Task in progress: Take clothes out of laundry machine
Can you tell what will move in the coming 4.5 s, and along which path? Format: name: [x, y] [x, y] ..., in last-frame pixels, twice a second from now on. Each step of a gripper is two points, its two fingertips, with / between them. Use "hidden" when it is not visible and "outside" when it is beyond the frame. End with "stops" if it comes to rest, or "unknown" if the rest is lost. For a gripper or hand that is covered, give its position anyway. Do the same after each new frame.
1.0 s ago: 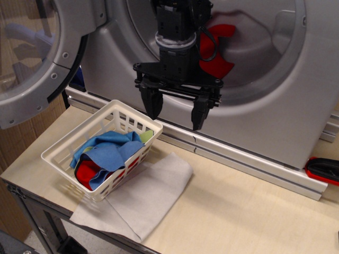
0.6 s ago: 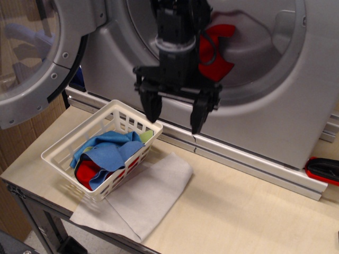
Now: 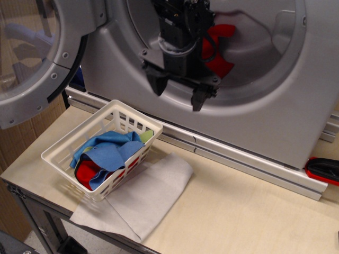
red felt cloth: [207, 57] [207, 57] [207, 58] [211, 61] [200, 73] [170, 103] [137, 140] [122, 148] [118, 147] [118, 144]
black gripper: [158, 95]/[196, 111] [175, 60]/[208, 77] [193, 52]/[222, 70] [201, 59]/[220, 70] [192, 70]/[201, 74] [163, 89]/[171, 92] [132, 118]/[141, 120] [105, 140]/[115, 142] [103, 151]/[112, 152] [94, 137]/[120, 136]

